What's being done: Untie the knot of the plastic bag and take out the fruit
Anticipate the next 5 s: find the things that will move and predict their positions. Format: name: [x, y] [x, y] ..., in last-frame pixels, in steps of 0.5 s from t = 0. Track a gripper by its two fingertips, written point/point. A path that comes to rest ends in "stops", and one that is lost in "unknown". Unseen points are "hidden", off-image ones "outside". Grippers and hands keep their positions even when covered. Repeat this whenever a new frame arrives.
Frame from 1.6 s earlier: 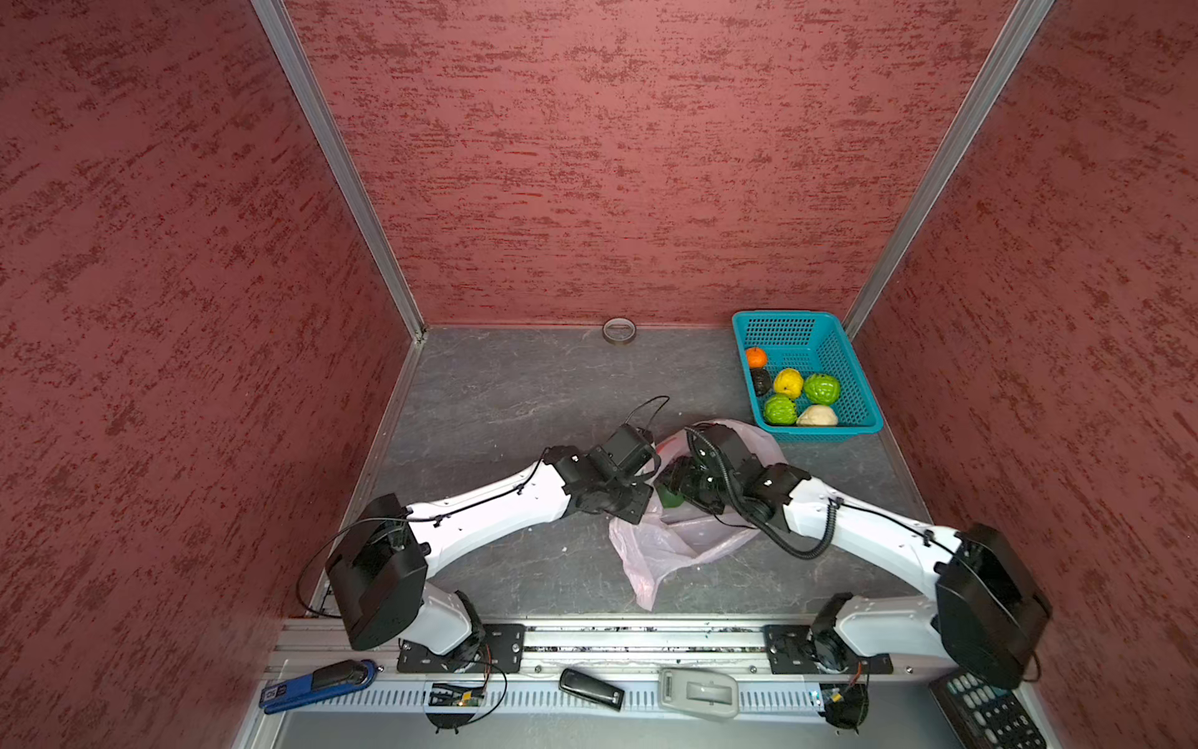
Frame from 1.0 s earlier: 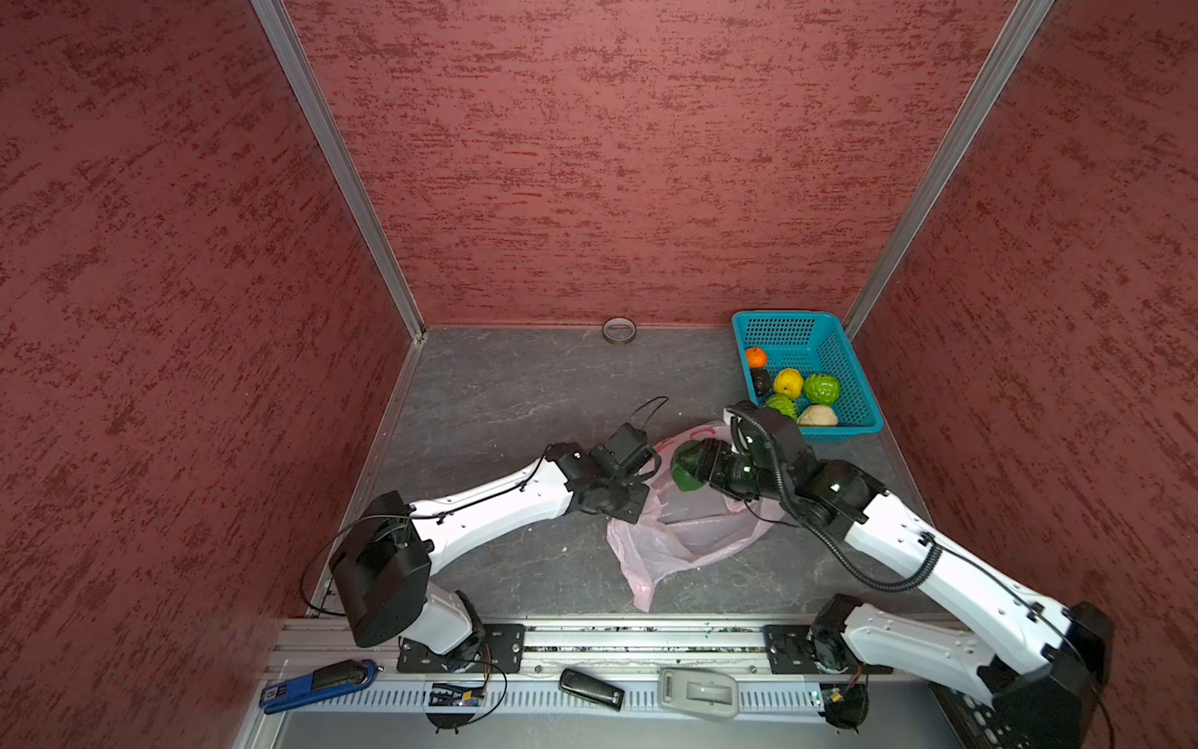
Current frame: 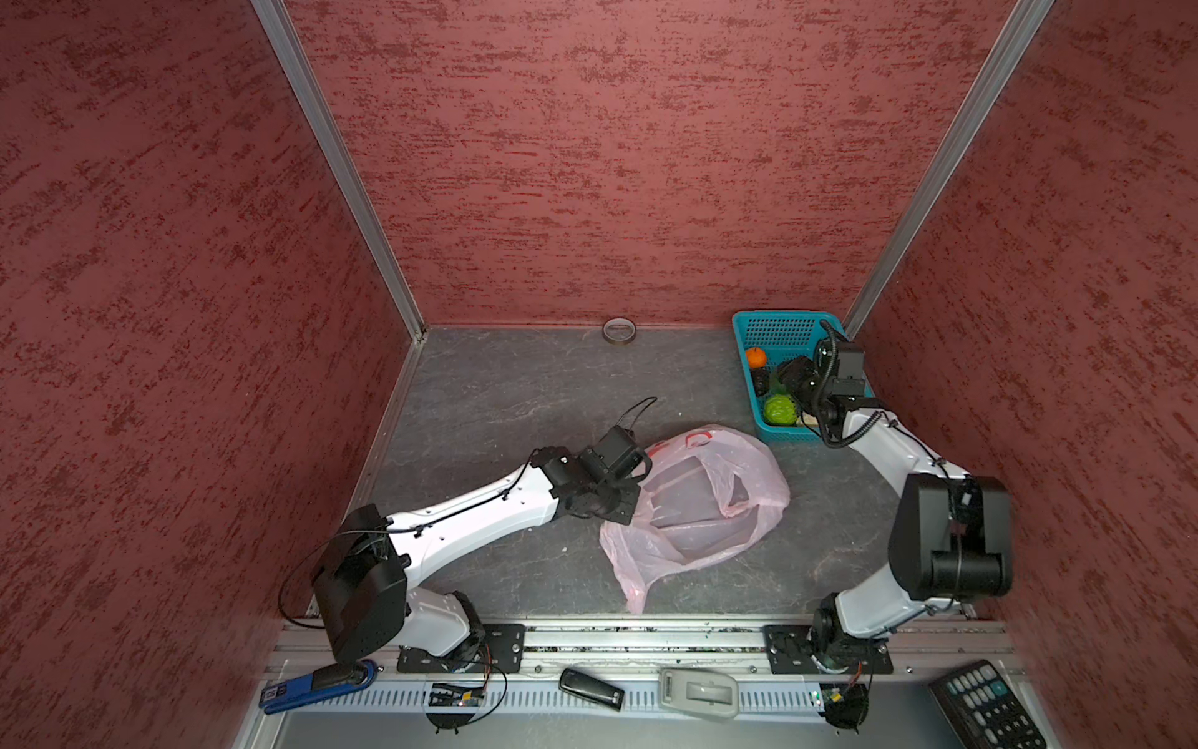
pink plastic bag: [694, 506] [694, 506] [694, 506] [693, 506] [690, 508] [688, 509] [686, 504] [678, 505] [670, 507] stops
dark green avocado: [788, 373] [785, 363] [782, 354] stops
robot's left gripper: [622, 503]/[623, 504] [622, 503]/[622, 503] [622, 507]/[624, 507] [630, 498]/[630, 498] [630, 498]/[630, 498] [627, 496]/[628, 496] [625, 499]/[626, 499] [608, 482]/[645, 497] [653, 430]/[694, 457] [693, 417]/[708, 430] [695, 425]/[695, 425]
robot's right gripper: [782, 365]/[797, 383] [783, 346]/[800, 362] [775, 344]/[801, 366] [740, 388]/[774, 398] [707, 471]/[750, 462] [731, 464]/[766, 454] [763, 431]/[763, 431] [740, 429]/[740, 429] [729, 433]/[730, 433] [725, 431]/[725, 431] [718, 437]/[747, 422]

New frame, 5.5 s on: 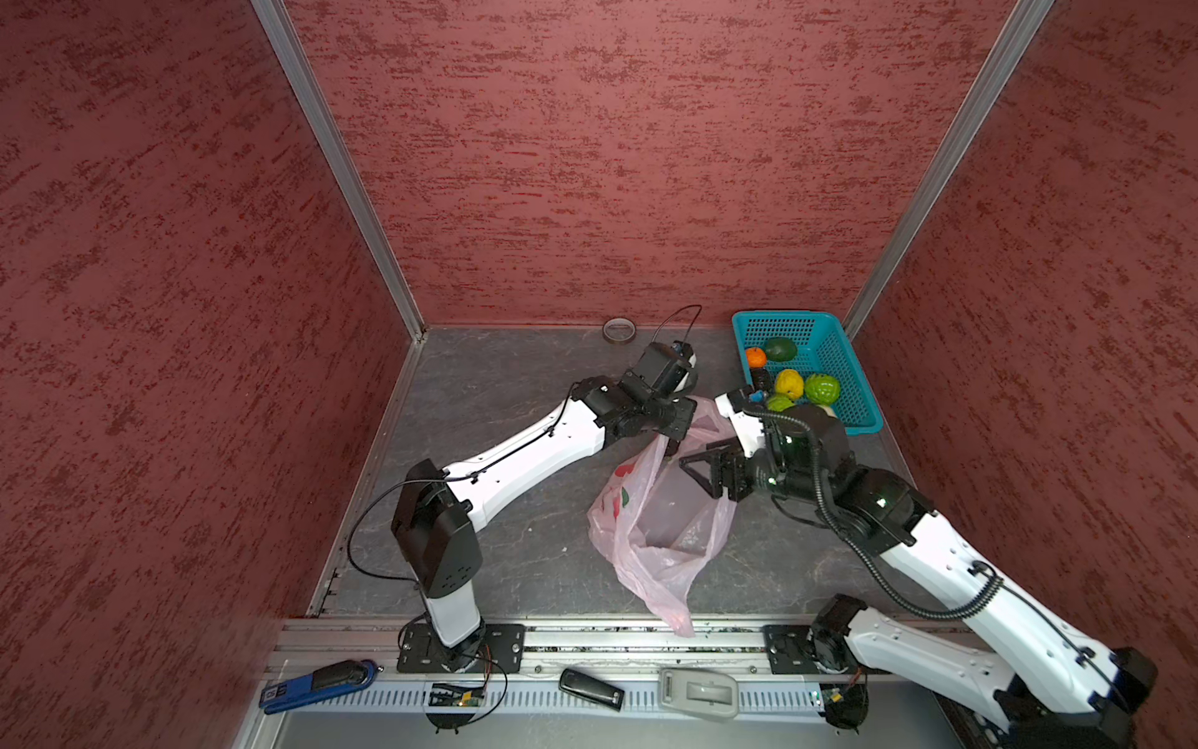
pink plastic bag: [665, 513] [665, 524] [677, 518] [694, 512] [723, 509] [727, 504] [715, 497] [707, 486] [704, 472] stops
robot's left gripper: [682, 411]/[682, 412] [676, 422]/[676, 422] [663, 433]/[663, 433] [655, 437]/[655, 437] [659, 442]/[659, 442] [651, 476]/[651, 476] [623, 462]/[623, 462] [616, 471]/[616, 471] [605, 458]/[650, 467] [625, 431]/[664, 455] [653, 419]/[658, 422]
robot's right gripper: [679, 464]/[704, 450] [657, 487]/[681, 486] [661, 468]/[686, 475] [716, 487]/[746, 492] [771, 487]/[804, 493] [694, 468]/[724, 473] [678, 516]/[714, 516] [746, 456]/[786, 461] [702, 453]/[740, 451] [699, 457]/[737, 456] [700, 462]/[739, 463]

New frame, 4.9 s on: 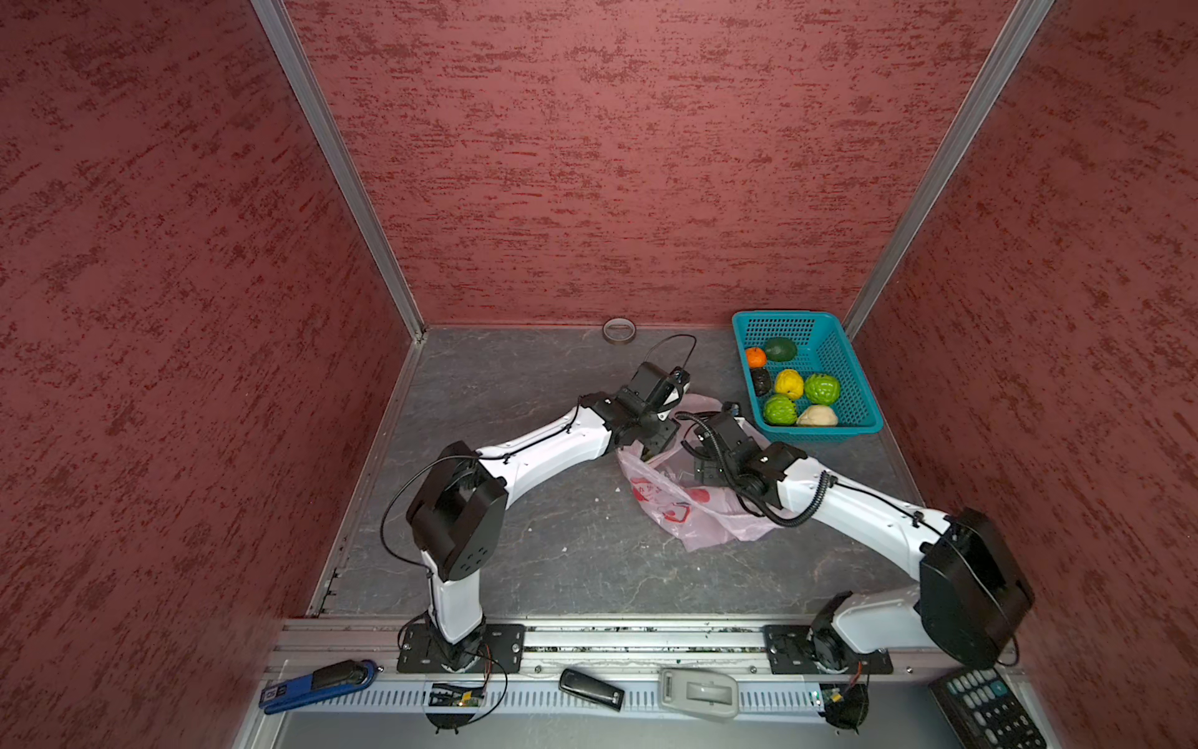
pink plastic bag: [700, 477] [699, 479] [697, 480] [693, 482] [676, 483] [671, 477] [665, 472] [659, 472] [661, 472] [666, 468] [672, 466]
robot's left gripper: [651, 414]/[670, 429] [649, 407]/[649, 407] [640, 443]/[640, 443] [627, 448]/[627, 448] [608, 458]/[608, 458] [607, 459]/[607, 459] [605, 465]/[606, 465] [600, 473]/[600, 473] [601, 476]/[602, 476] [602, 473]/[602, 473] [607, 466]/[607, 466]
robot's right gripper: [701, 462]/[739, 462] [686, 455]/[724, 463] [741, 449]/[783, 456] [669, 476]/[708, 476] [649, 466]/[690, 471] [636, 443]/[673, 455] [621, 443]/[657, 455] [610, 455]/[645, 462] [623, 456]/[647, 461] [628, 448]/[652, 454] [627, 446]/[649, 452]

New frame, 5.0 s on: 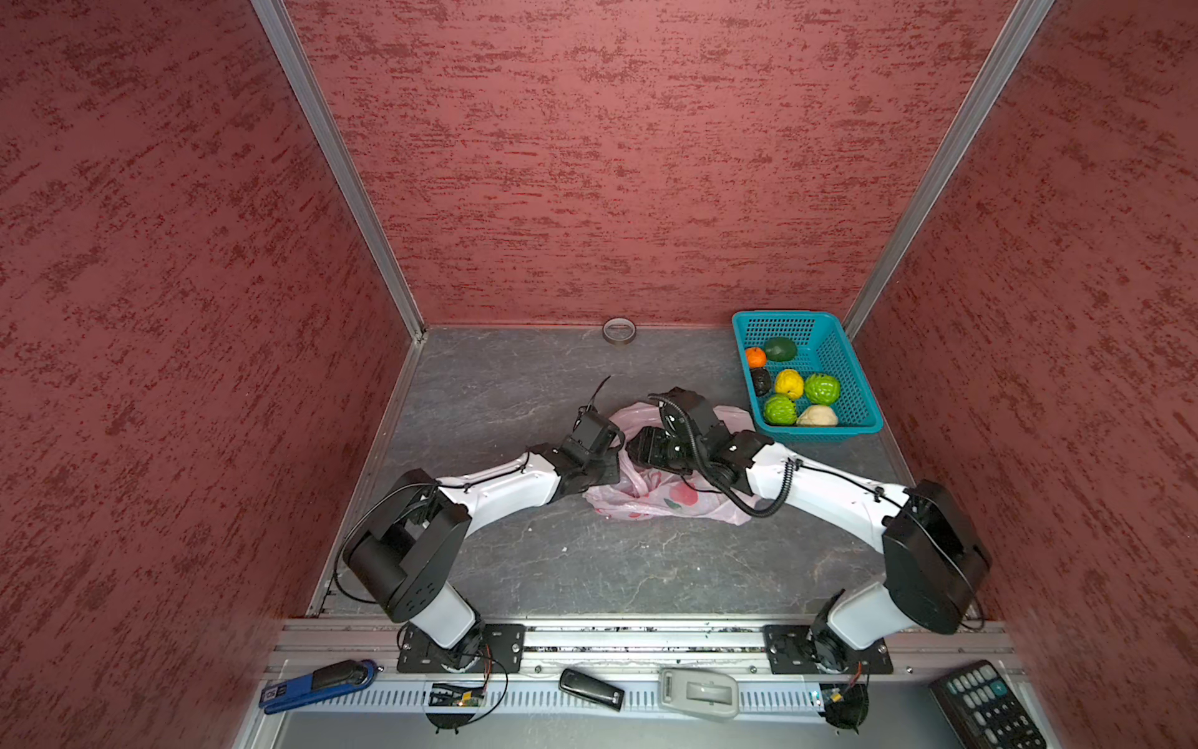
pink plastic bag: [672, 466] [674, 485] [678, 496] [679, 495] [680, 495] [680, 493] [678, 488] [675, 483] [669, 478] [663, 474] [651, 466]
dark brown fruit: hidden hidden [653, 483] [653, 482] [653, 480] [655, 473] [657, 455] [677, 431] [727, 398] [777, 365] [788, 382]
robot's left gripper: [607, 466]/[607, 466] [608, 470]/[609, 470] [612, 487]/[612, 487] [612, 485]/[612, 485] [612, 485]/[612, 485] [612, 484]/[613, 484] [608, 483]/[608, 483] [610, 476]/[610, 476] [611, 477]/[611, 477] [583, 472]/[583, 472] [569, 465]/[569, 465]
robot's right gripper: [627, 446]/[649, 452] [641, 465]/[663, 471] [647, 457]/[679, 466] [645, 468]/[673, 476] [638, 472]/[665, 481] [639, 473]/[660, 480] [649, 455]/[670, 463] [647, 418]/[665, 428] [662, 384]/[677, 396] [769, 351]/[784, 366] [788, 363]/[814, 387]

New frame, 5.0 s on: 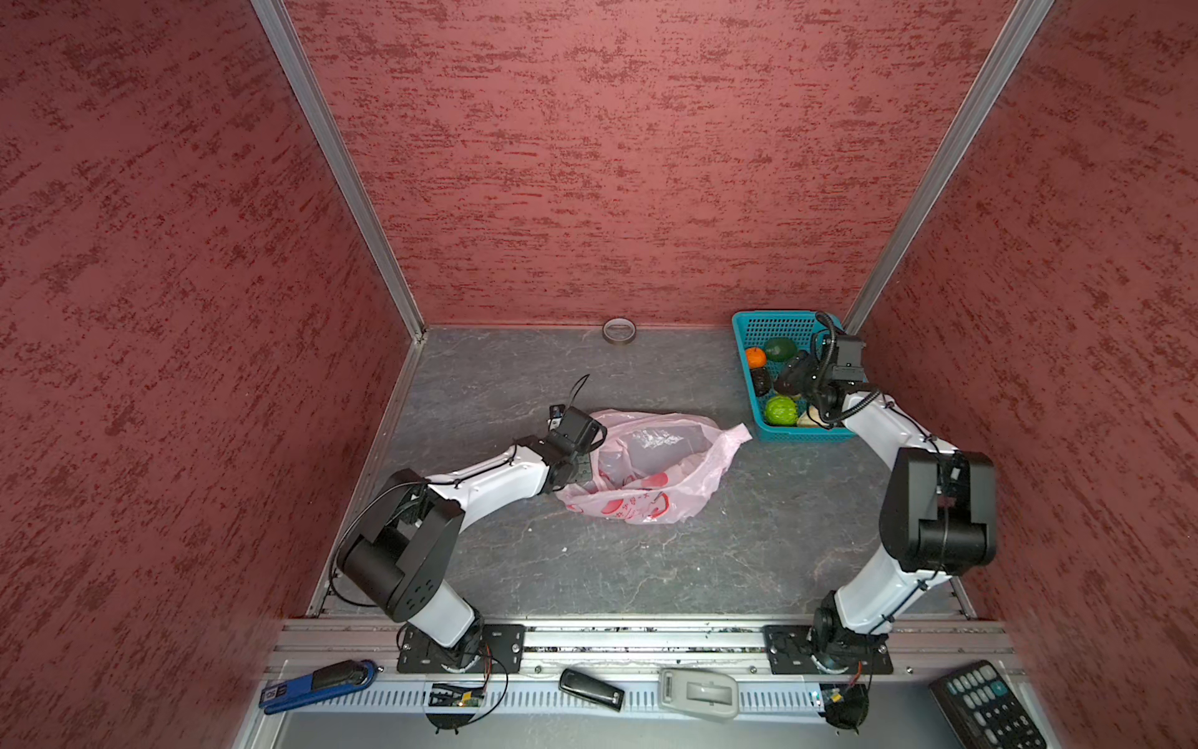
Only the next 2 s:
pink plastic bag: [651, 466] [639, 438] [627, 423] stops
robot's left gripper: [569, 465]/[569, 465] [539, 432]/[561, 426] [531, 447]/[576, 442] [468, 431]/[515, 423] [457, 427]/[501, 421]
robot's right gripper: [788, 363]/[814, 387] [794, 366]/[829, 390] [788, 399]/[828, 418] [787, 413]/[830, 422] [786, 406]/[829, 412]

